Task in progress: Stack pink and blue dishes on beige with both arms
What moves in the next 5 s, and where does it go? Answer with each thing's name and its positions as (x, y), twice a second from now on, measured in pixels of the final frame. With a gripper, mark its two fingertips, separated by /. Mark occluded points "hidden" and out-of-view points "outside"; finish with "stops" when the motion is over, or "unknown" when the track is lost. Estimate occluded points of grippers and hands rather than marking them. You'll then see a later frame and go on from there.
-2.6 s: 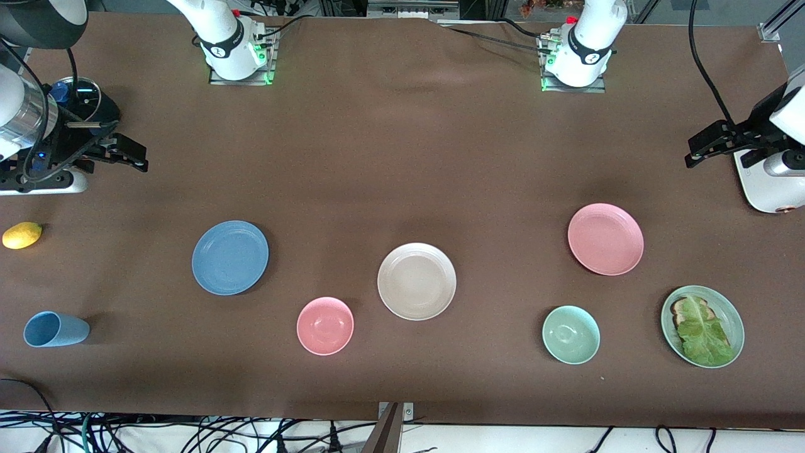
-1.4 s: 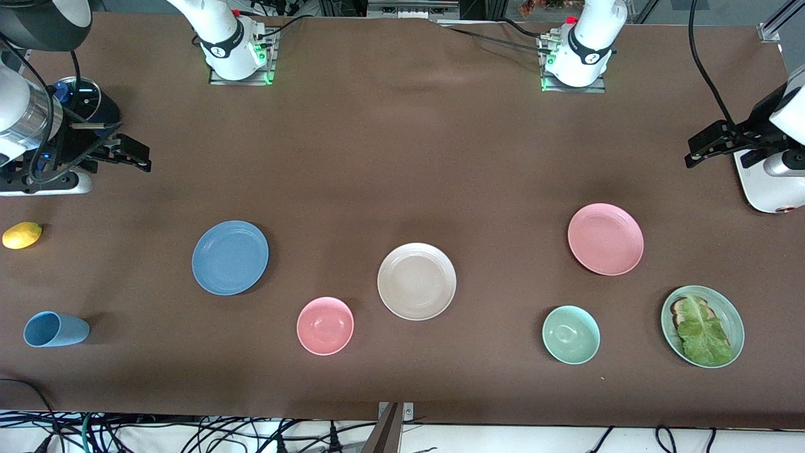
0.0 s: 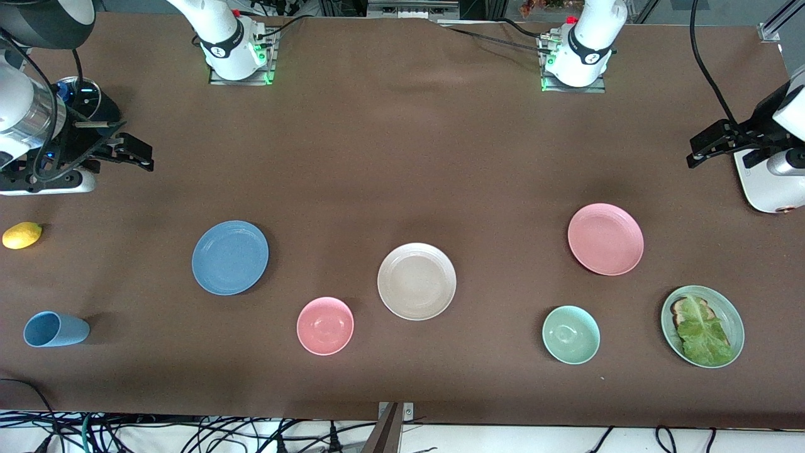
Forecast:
robot's left gripper: (690, 163)/(742, 163) (697, 165)/(749, 165) (693, 170)/(745, 170) (691, 172)/(743, 172) (700, 187)/(751, 185) (685, 207)/(733, 204) (645, 234)/(685, 231) (643, 246)/(679, 242) (631, 248)/(663, 245) (628, 238)/(651, 236) (637, 236)/(640, 236)
robot's right gripper: (100, 169)/(149, 167) (100, 169)/(149, 167) (100, 169)/(149, 167) (100, 169)/(149, 167) (100, 169)/(149, 167) (99, 173)/(147, 171) (98, 178)/(147, 176) (115, 187)/(162, 185) (132, 195)/(177, 192) (129, 212)/(172, 209) (133, 218)/(175, 215)

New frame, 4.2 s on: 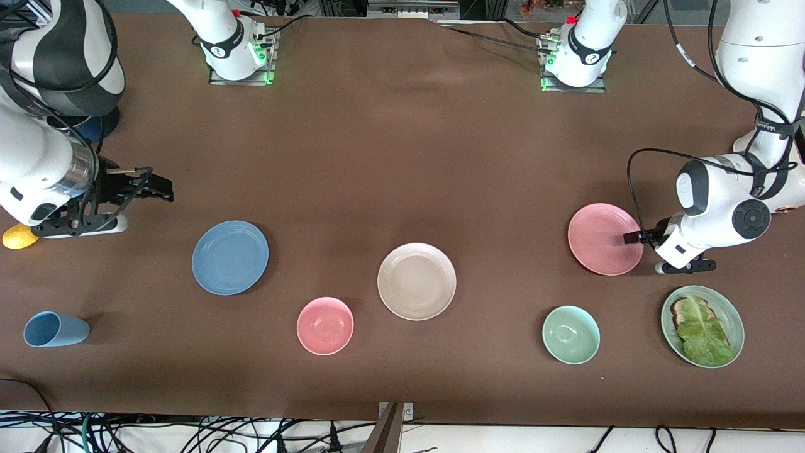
pink plate: (605, 239) (606, 239) (591, 240) (558, 241) (525, 243) (489, 253) (453, 264) (418, 275) stops
robot's left gripper: (627, 241)/(659, 238) (632, 237)/(645, 236) (632, 235)/(635, 235) (620, 229)/(622, 229) (561, 228)/(562, 227) (484, 246)/(485, 245) (447, 255)/(448, 254) (443, 254)/(445, 253) (444, 257)/(452, 252) (451, 266)/(479, 250) (494, 272)/(524, 256)
robot's right gripper: (125, 201)/(169, 197) (132, 218)/(175, 215) (132, 218)/(175, 214) (132, 219)/(174, 214) (131, 218)/(173, 212) (133, 217)/(175, 211) (139, 235)/(179, 230) (153, 244)/(189, 241) (163, 256)/(197, 254) (175, 258)/(205, 256) (183, 260)/(207, 258)

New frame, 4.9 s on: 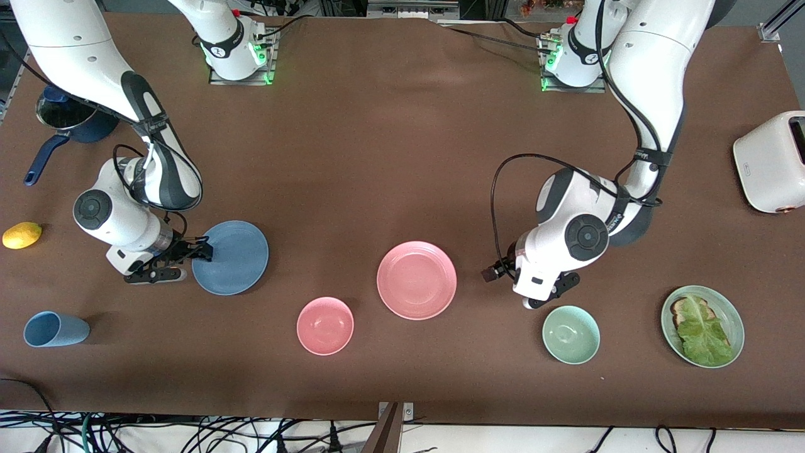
blue plate: (230, 258) (233, 259) (237, 260) (245, 263) (296, 254) (357, 252) (402, 262) (415, 274) stops
robot's left gripper: (487, 272)/(517, 255) (553, 268)/(585, 256) (619, 261)/(653, 253) (674, 241)/(713, 238) (662, 212)/(707, 214) (662, 171)/(712, 175) (665, 159)/(715, 163) (671, 164)/(721, 167) (671, 168)/(721, 172) stops
robot's right gripper: (182, 260)/(208, 258) (193, 261)/(200, 260) (196, 263)/(198, 263) (199, 267)/(201, 267) (251, 260)/(252, 260) (315, 253)/(317, 253) (363, 260)/(365, 260) (377, 269)/(379, 269) (378, 274)/(380, 274) (364, 279)/(383, 280) (298, 263)/(335, 264)

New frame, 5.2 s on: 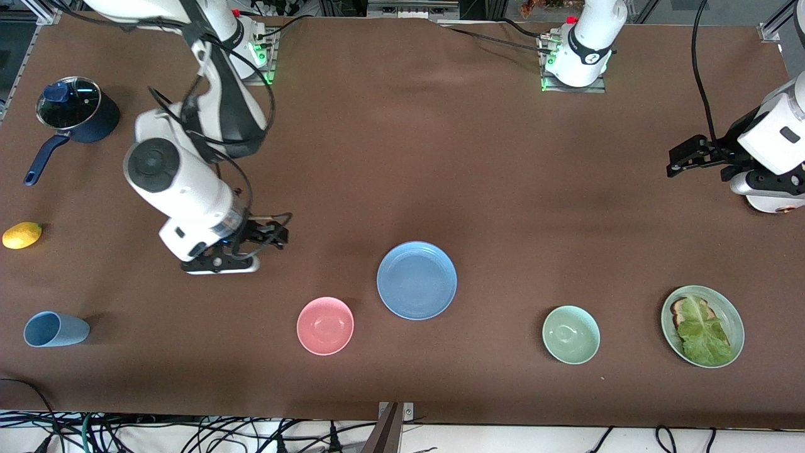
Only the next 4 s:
robot's right gripper: (239, 247)/(279, 245) (170, 206)/(213, 203) (143, 197)/(189, 195) (128, 192)/(173, 191) (119, 193)/(165, 192) (115, 193)/(162, 193) (115, 193)/(161, 193) (113, 190)/(160, 188) (104, 182)/(153, 178)

